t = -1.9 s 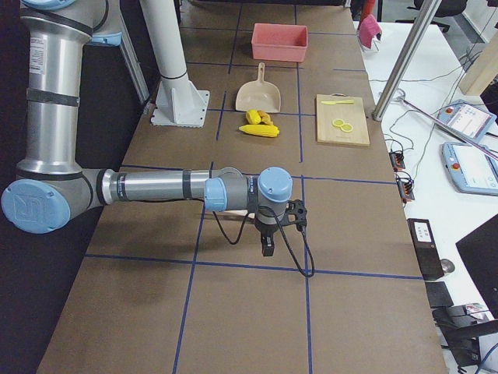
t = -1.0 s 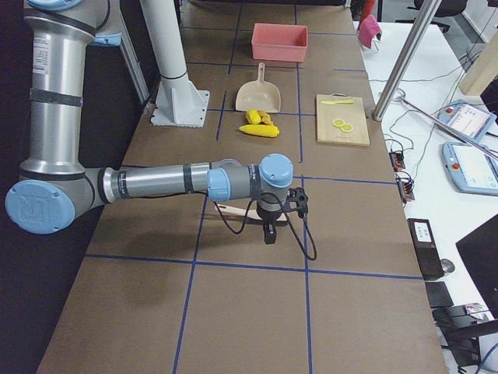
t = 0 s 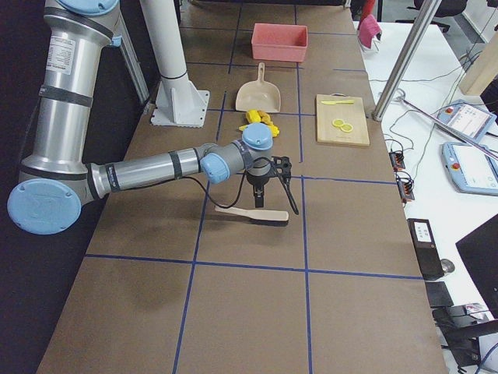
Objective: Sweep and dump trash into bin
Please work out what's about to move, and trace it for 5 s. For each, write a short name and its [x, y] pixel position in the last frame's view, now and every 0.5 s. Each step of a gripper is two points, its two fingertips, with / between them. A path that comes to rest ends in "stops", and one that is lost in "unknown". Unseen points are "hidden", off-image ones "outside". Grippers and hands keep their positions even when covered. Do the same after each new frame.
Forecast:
beige hand brush with black bristles: [258, 216] [258, 216] [258, 216] [258, 216] [258, 216] [260, 210] [263, 204] [265, 199] stops
robot's left gripper: outside/[276, 3] [276, 0]/[274, 6] [275, 1]/[273, 7] [275, 1]/[273, 6] [276, 1]/[274, 6] [277, 0]/[275, 6] outside/[284, 4] outside/[292, 3] [303, 7]/[293, 12] [296, 29]/[282, 31] [278, 52]/[262, 51]
robot's right gripper: [259, 184]/[260, 206] [252, 192]/[252, 213] [247, 199]/[248, 218] [243, 201]/[242, 220] [242, 203]/[241, 217] [241, 210]/[241, 215] [246, 201]/[246, 206] [249, 196]/[249, 201] stops

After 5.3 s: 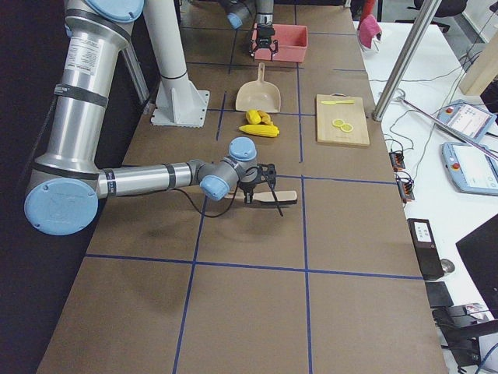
beige hand brush with black bristles: [266, 197] [266, 197] [266, 198] [266, 198] [266, 198] [266, 199] [266, 198] [266, 197] [264, 180] [262, 164] [260, 149]
robot's left gripper: [270, 64]/[254, 63] [263, 72]/[247, 71] [263, 77]/[248, 76] [263, 82]/[248, 80] [261, 85]/[249, 84] [260, 85]/[254, 84] stops
robot's right gripper: [250, 196]/[250, 201] [250, 196]/[250, 201] [250, 196]/[250, 202] [250, 197]/[250, 202] [250, 197]/[250, 202] [250, 197]/[250, 202] [250, 197]/[250, 202] [250, 195]/[250, 201] [251, 179]/[250, 185] [246, 157]/[245, 163] [239, 142]/[238, 147]

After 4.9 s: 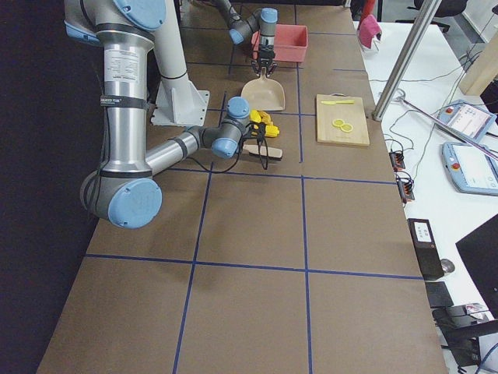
beige hand brush with black bristles: [261, 151] [257, 143] [254, 134] [251, 127] [251, 121] [251, 116] [252, 111] [253, 105] [254, 100] [254, 99] [254, 95]
yellow corn cob: [260, 130] [260, 128] [260, 126] [261, 124] [261, 119] [261, 114] [262, 108] [262, 102] [263, 97] stops
yellow toy potato: [253, 117] [253, 116] [253, 116] [253, 114] [251, 110] [250, 105] [249, 100] [251, 95] [251, 90] stops
tan ginger root: [265, 118] [266, 117] [266, 117] [268, 115] [272, 112] [275, 107] [276, 101] [275, 94] [274, 89] stops
robot's right gripper: [241, 145]/[240, 150] [234, 136]/[233, 141] [233, 128]/[232, 132] [233, 121]/[232, 126] [233, 117]/[232, 121] [234, 112]/[234, 116] [234, 106]/[234, 111] [237, 100]/[236, 104] [237, 97]/[237, 101] [237, 95]/[237, 100] [237, 92]/[236, 97]

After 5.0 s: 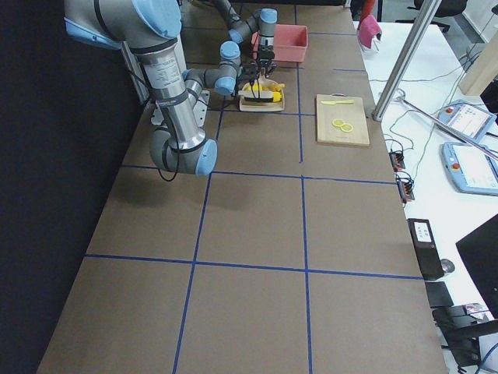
beige hand brush with black bristles: [254, 95] [254, 98] [254, 102] [255, 107] [256, 113] [257, 119] stops
beige dustpan: [262, 93] [262, 93] [263, 91] [270, 83] [279, 73] [288, 62] [299, 44] [302, 30] [305, 18] [306, 7] [302, 9]
yellow corn cob: [263, 97] [263, 96] [264, 95] [271, 86] [280, 75] [289, 65] [298, 47] [301, 33] [303, 20] [305, 9] [300, 12]
yellow toy potato: [251, 90] [252, 90] [252, 89] [259, 81] [267, 71] [275, 61] [286, 44] [289, 31] [292, 18] [294, 6] [290, 9]
tan ginger root: [274, 88] [274, 87] [275, 86] [281, 76] [289, 64] [297, 52] [306, 34] [308, 22] [308, 11] [308, 1] [306, 2]
robot's left gripper: [263, 84]/[257, 83] [263, 84]/[257, 83] [263, 83]/[257, 83] [262, 79]/[257, 79] [270, 70]/[264, 70] [283, 55]/[277, 56] [291, 37]/[285, 39] [293, 20]/[288, 21] [296, 6]/[291, 7] stops
robot's right gripper: [237, 92]/[236, 97] [238, 95]/[237, 99] [238, 98]/[237, 102] [242, 109]/[241, 113] [242, 115]/[242, 119] stops

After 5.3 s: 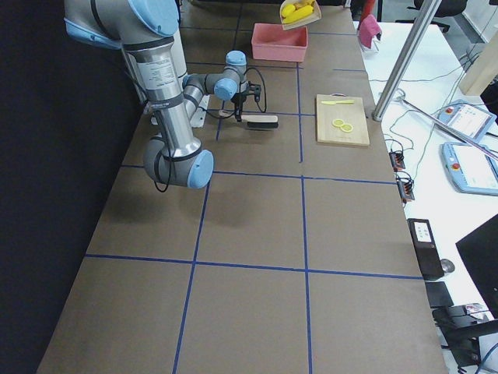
beige dustpan: [300, 11] [299, 9] [298, 8] [297, 6] [301, 7] [302, 13] [298, 22] [292, 35] [282, 55] [272, 75] [265, 91]
yellow toy potato: [288, 10] [284, 21] [281, 33] [277, 44] [272, 44] [270, 44] [270, 44] [270, 44] hidden hidden hidden
robot's left gripper: [294, 1]/[290, 2] outside outside outside outside outside [295, 10]/[290, 11] [286, 31]/[281, 30] [274, 55]/[269, 55] [268, 73]/[263, 72] [267, 82]/[261, 81]

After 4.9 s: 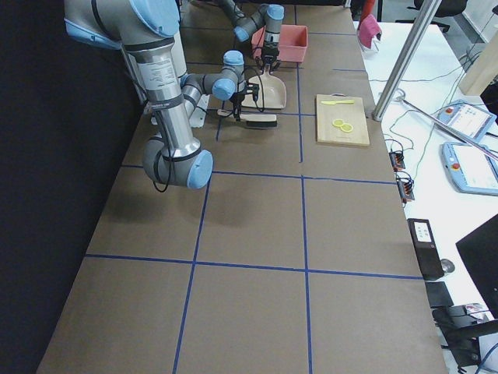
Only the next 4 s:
robot's left gripper: [267, 80]/[261, 79] [267, 84]/[261, 83] [268, 84]/[261, 83] [274, 79]/[258, 78] [280, 66]/[264, 67] [298, 40]/[284, 45] [307, 12]/[297, 20] outside/[291, 1] outside

